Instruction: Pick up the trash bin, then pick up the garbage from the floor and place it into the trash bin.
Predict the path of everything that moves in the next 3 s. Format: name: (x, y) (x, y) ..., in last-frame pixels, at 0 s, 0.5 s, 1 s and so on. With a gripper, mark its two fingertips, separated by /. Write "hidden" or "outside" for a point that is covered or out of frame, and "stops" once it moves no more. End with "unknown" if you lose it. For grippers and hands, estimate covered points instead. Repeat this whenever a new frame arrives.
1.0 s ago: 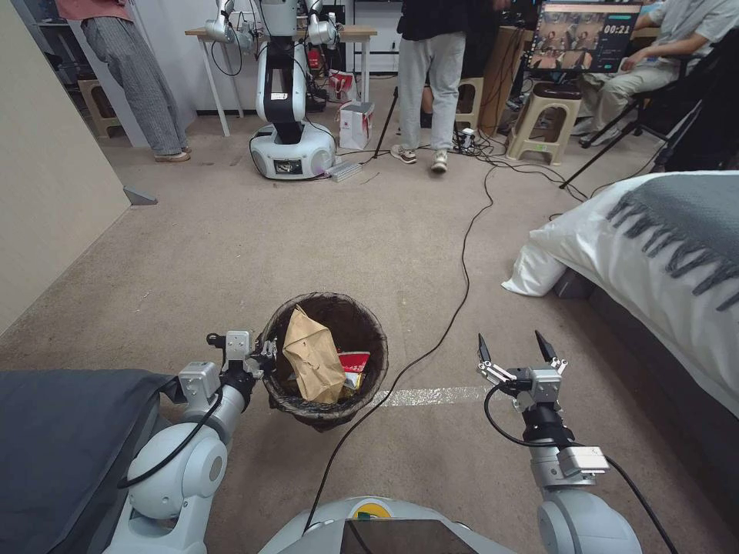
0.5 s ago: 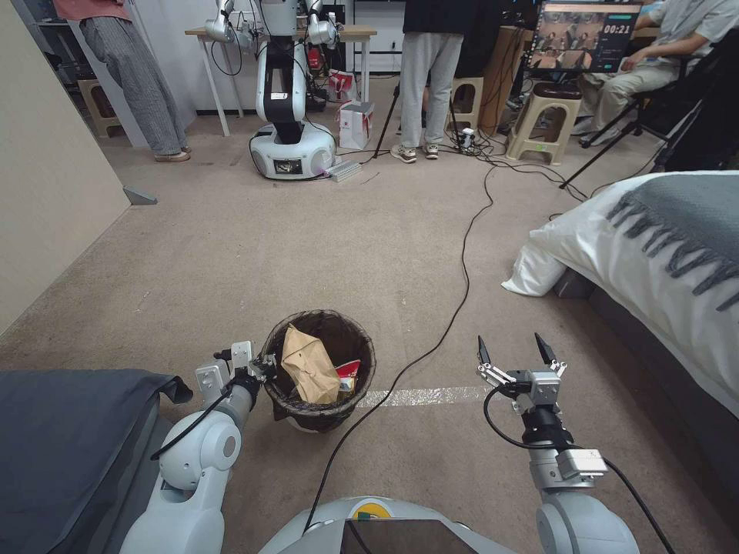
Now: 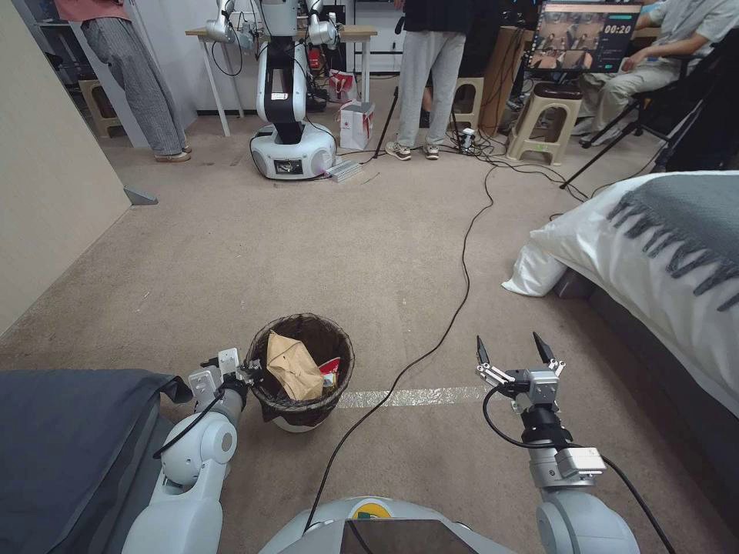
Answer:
robot's left gripper: (259, 353)/(261, 352) (254, 361)/(257, 360) (244, 364)/(264, 358) (230, 362)/(271, 349) (219, 348)/(264, 338) (202, 315)/(252, 309) (202, 317)/(257, 321)
robot's right gripper: (533, 334)/(480, 337) (531, 334)/(478, 337) (531, 335)/(478, 337) (532, 334)/(479, 337) (533, 334)/(480, 336) (542, 332)/(488, 332) (558, 352)/(499, 349)

